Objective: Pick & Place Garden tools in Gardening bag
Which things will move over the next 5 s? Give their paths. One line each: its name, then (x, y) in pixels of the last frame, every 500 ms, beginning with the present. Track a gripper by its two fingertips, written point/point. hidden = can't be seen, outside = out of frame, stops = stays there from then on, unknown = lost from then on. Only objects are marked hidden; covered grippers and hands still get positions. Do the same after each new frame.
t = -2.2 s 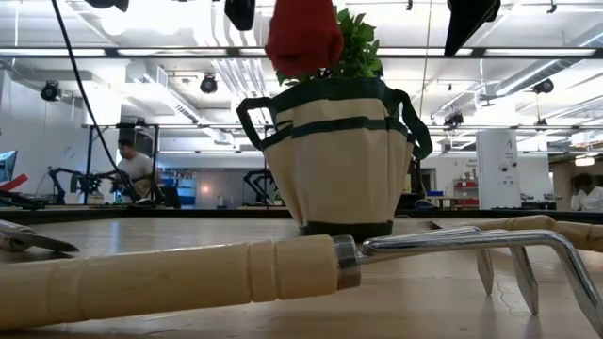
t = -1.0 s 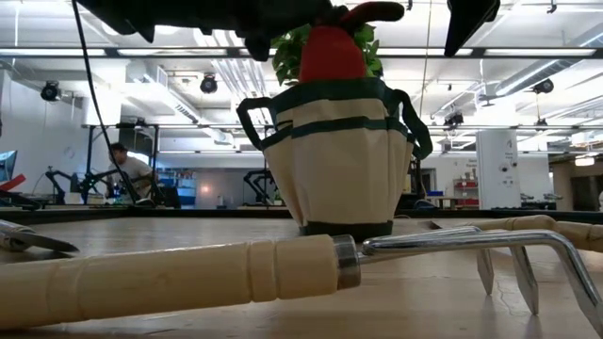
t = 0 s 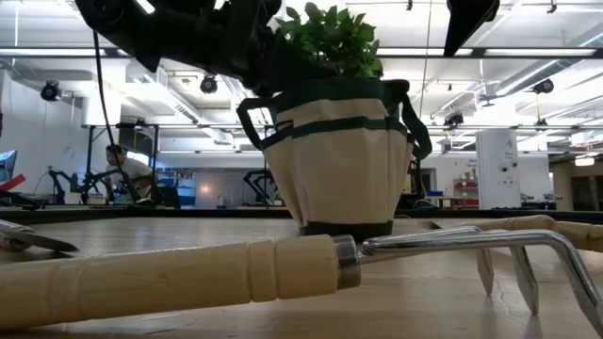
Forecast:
robot's left gripper: (330, 81)/(330, 81) (321, 103)/(321, 103) (310, 122)/(310, 122) (314, 118)/(313, 116) (316, 118)/(315, 107) (308, 74)/(305, 53) (250, 61)/(240, 37) (139, 123)/(108, 103) (77, 158)/(20, 143) (43, 209)/outside (36, 242)/outside

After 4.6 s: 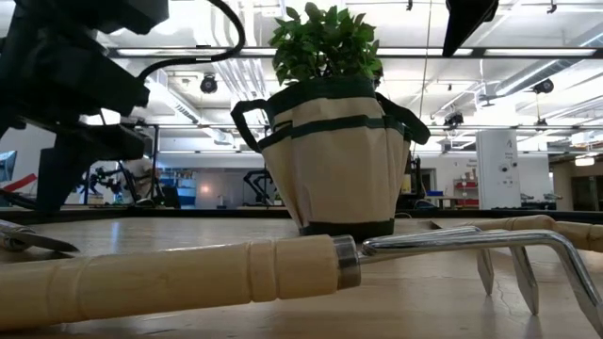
wide trowel with wooden handle: (15, 236) (19, 236) (22, 236) (38, 235) (49, 229) (85, 197) (164, 107) (215, 27) hidden hidden hidden
robot's left gripper: (37, 220)/outside (39, 245)/outside (50, 254)/outside (30, 262)/(5, 265) (41, 242)/(17, 243) (66, 221)/(42, 221) (170, 128)/(156, 127) (225, 27)/(213, 23) outside outside outside

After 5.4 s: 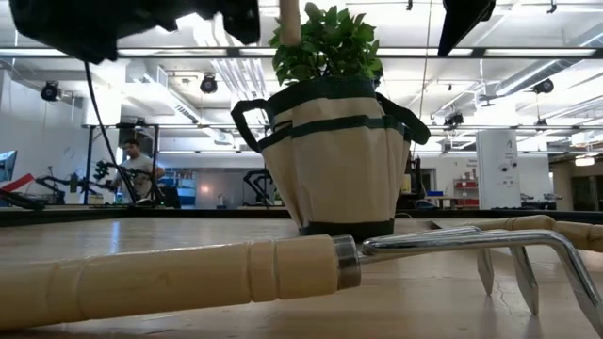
wide trowel with wooden handle: (289, 0) (320, 11) (326, 40) (322, 56) (304, 62) (303, 70) (310, 87) (304, 83) (294, 96) (296, 115) (287, 104)
robot's left gripper: outside outside (334, 34)/(332, 27) (329, 59)/(327, 53) (312, 61)/(309, 55) (311, 79)/(307, 75) (317, 90)/(317, 87) (307, 79)/(312, 76) (294, 92)/(300, 89) (295, 118)/(301, 115) (285, 100)/(291, 98)

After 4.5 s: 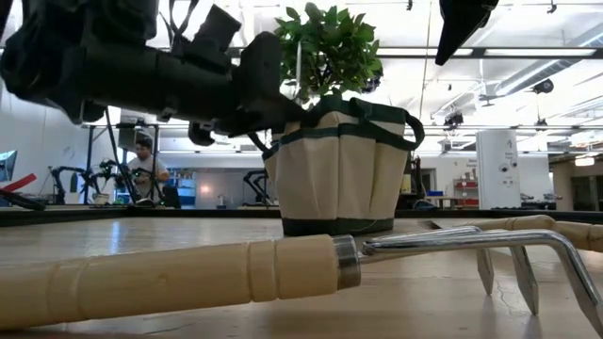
beige and green gardening bag: (336, 165) (335, 165) (336, 165) (340, 166) (344, 166) stops
wide trowel with wooden handle: (296, 115) (287, 104) (285, 103) (295, 115) (304, 127) (310, 133) (309, 132) stops
robot's left gripper: (295, 118)/(301, 115) (285, 100)/(291, 98) (278, 111)/(283, 110) (286, 122)/(291, 121) (302, 152)/(308, 151) (306, 144)/(312, 143) (305, 143)/(313, 143) (301, 133)/(314, 131) (291, 133)/(310, 137) (262, 119)/(275, 127) (261, 121)/(274, 128)
robot's right gripper: (438, 65)/(438, 65) (439, 67)/(439, 67) (439, 67)/(439, 67) (438, 67)/(438, 67) (438, 67)/(438, 67) (438, 67)/(438, 67) (439, 67)/(439, 67) (439, 67)/(439, 67) (439, 67)/(439, 67) (439, 68)/(439, 68) (420, 60)/(420, 60)

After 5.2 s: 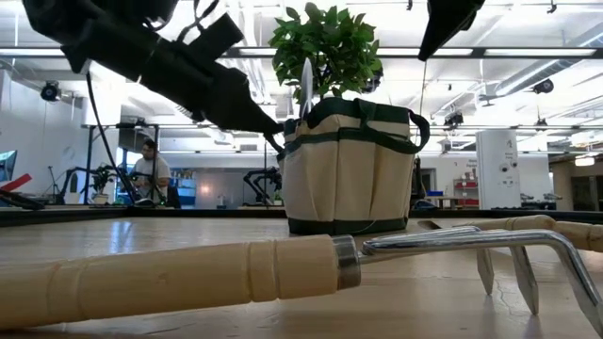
wide trowel with wooden handle: (305, 130) (306, 129) (306, 129) (305, 129) (304, 129) (305, 128) (306, 127) (314, 127) (322, 126) (330, 126) (330, 126)
robot's left gripper: (263, 124)/(277, 130) (276, 118)/(291, 117) (274, 116)/(290, 116) (265, 130)/(269, 130) (285, 114)/(279, 112) (283, 123)/(277, 120) (300, 120)/(296, 118) (300, 95)/(300, 92) (262, 69)/(273, 64) (221, 119)/(239, 118) (226, 108)/(243, 107)
robot's right gripper: (420, 60)/(420, 60) (417, 59)/(417, 59) (417, 57)/(417, 57) (409, 43)/(409, 43) (403, 39)/(403, 39) (403, 39)/(403, 39) (403, 39)/(403, 39) (404, 40)/(404, 40) (404, 41)/(404, 41) (407, 46)/(407, 46) (452, 57)/(452, 57)

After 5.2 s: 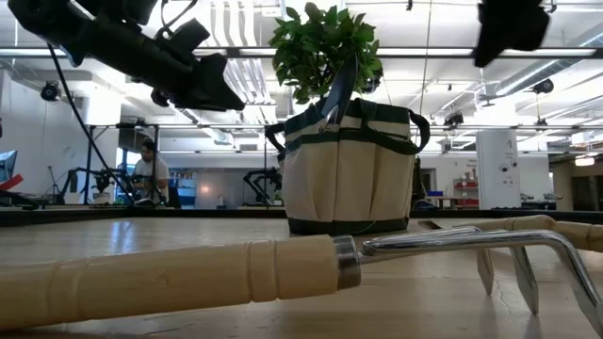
narrow trowel with wooden handle: hidden hidden hidden hidden hidden hidden hidden hidden hidden (508, 28) (435, 2)
robot's left gripper: (227, 109)/(243, 108) (231, 109)/(246, 108) (239, 86)/(255, 85) (239, 82)/(257, 80) (239, 82)/(257, 81) (239, 83)/(257, 81) (239, 84)/(256, 82) (239, 84)/(256, 82) (240, 85)/(257, 83) (254, 86)/(268, 75) (267, 59)/(278, 38)
robot's right gripper: (479, 68)/(479, 68) outside outside outside outside outside outside outside outside (489, 21)/(489, 26) outside

